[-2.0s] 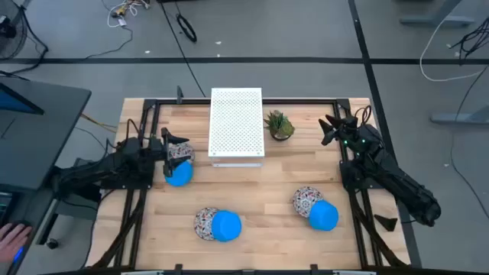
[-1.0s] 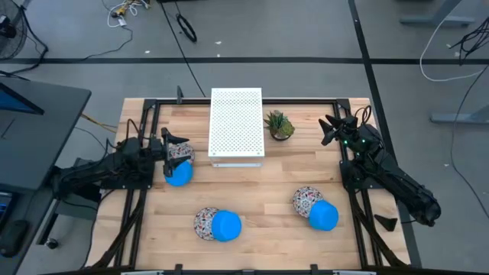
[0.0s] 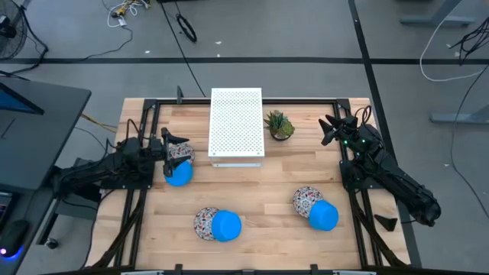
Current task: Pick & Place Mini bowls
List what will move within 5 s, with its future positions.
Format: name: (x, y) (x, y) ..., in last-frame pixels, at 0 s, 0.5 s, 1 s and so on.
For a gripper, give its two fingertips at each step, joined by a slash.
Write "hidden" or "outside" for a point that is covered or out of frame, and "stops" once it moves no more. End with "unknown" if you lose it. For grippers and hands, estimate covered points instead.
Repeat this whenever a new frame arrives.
robot's right gripper: (319, 120)/(325, 116) (319, 120)/(325, 116) (319, 120)/(325, 116) (319, 120)/(325, 116) (319, 119)/(325, 116) (323, 110)/(329, 106) (312, 113)/(316, 106) (302, 119)/(304, 110) (301, 137)/(299, 127) (311, 156)/(305, 141) (318, 173)/(308, 160)

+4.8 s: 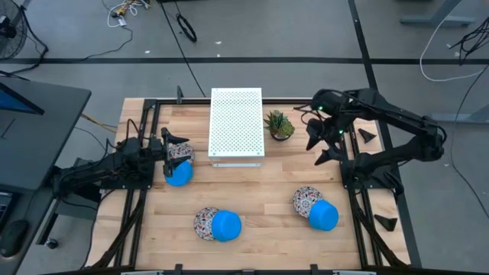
robot's right gripper: (316, 166)/(308, 152) (320, 182)/(310, 170) (325, 194)/(314, 183) (324, 204)/(312, 193) (326, 212)/(313, 202) (326, 216)/(314, 206) (326, 217)/(314, 207) (326, 217)/(315, 208) (325, 217)/(316, 209) (327, 217)/(318, 210) (323, 216)/(313, 208)

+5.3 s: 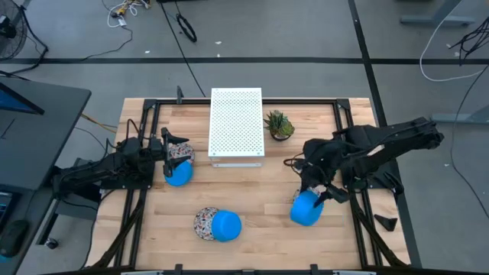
blue mini bowl: (307, 208) (281, 170) (259, 140) (247, 133) (240, 133) (235, 134) (234, 138) (234, 139) (233, 143) (233, 151) (232, 152)
robot's left gripper: (190, 141)/(191, 156) (190, 141)/(191, 156) (190, 141)/(191, 156) (190, 140)/(191, 156) (189, 139)/(190, 154) (186, 130)/(186, 148) (199, 120)/(195, 142) (212, 122)/(206, 144) (222, 134)/(213, 156) (219, 154)/(214, 163) (214, 168)/(214, 168)
robot's right gripper: (313, 207)/(301, 196) (288, 173)/(279, 160) (268, 149)/(265, 137) (255, 144)/(253, 132) (246, 143)/(246, 130) (246, 145)/(245, 131) (245, 149)/(245, 134) (245, 148)/(245, 133) (245, 152)/(245, 135) (246, 160)/(244, 143) (247, 165)/(245, 147)

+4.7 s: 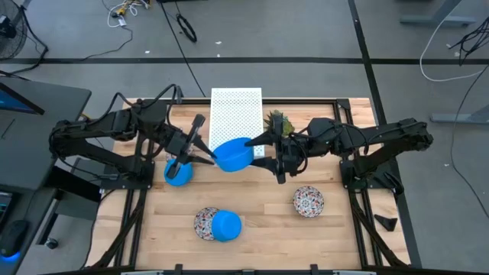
blue mini bowl: (233, 154) (232, 150) (231, 147) (228, 136) (223, 130) (222, 117) (228, 97) (231, 95) (234, 96) stops
robot's left gripper: (217, 159)/(215, 164) (214, 169)/(214, 169) (217, 163)/(217, 163) (221, 147)/(221, 147) (226, 141)/(226, 141) (225, 124)/(225, 124) (236, 104)/(236, 104) (242, 101)/(242, 101) (244, 103)/(244, 103) (245, 106)/(246, 108) (242, 104)/(247, 110)
robot's right gripper: (247, 162)/(244, 145) (248, 169)/(245, 149) (253, 166)/(250, 139) (266, 144)/(270, 119) (281, 133)/(285, 111) (286, 132)/(290, 110) stops

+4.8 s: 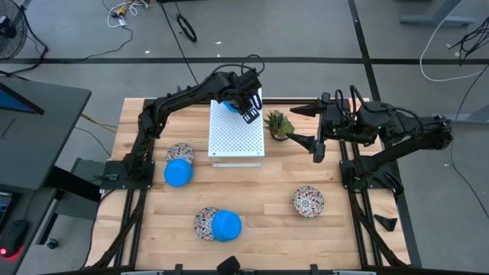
robot's left gripper: (244, 105)/(246, 108) (243, 106)/(249, 114) (238, 107)/(243, 115) (231, 122)/(231, 131) (228, 116)/(227, 132) (208, 126)/(203, 144) (189, 145)/(183, 160) (179, 154)/(174, 166) (181, 155)/(175, 167) stops
robot's right gripper: (285, 134)/(289, 111) (285, 134)/(289, 111) (285, 135)/(289, 111) (285, 136)/(289, 112) (285, 136)/(289, 112) (284, 137)/(288, 113) (275, 142)/(280, 119) (267, 157)/(268, 133) (267, 159)/(268, 136) stops

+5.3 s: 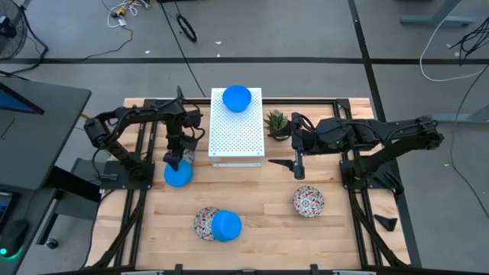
blue mini bowl: (178, 172) (178, 173) (176, 176) (175, 176) (180, 176) (192, 171) (216, 157) (237, 147) (250, 146) (254, 149) (256, 150)
robot's left gripper: (180, 161)/(176, 171) (177, 166)/(174, 174) (174, 168)/(172, 175) (173, 168)/(170, 175) (178, 168)/(175, 175) (189, 162)/(185, 171) (212, 149)/(206, 161) (230, 136)/(225, 151) (243, 133)/(238, 148) (245, 136)/(241, 151) (245, 137)/(241, 152)
robot's right gripper: (268, 160)/(268, 136) (268, 160)/(268, 136) (267, 159)/(267, 135) (267, 159)/(267, 135) (269, 167)/(267, 144) (268, 167)/(267, 144) (271, 174)/(267, 151) (272, 164)/(268, 140) (274, 161)/(267, 138) (272, 166)/(263, 145) (267, 162)/(264, 154)

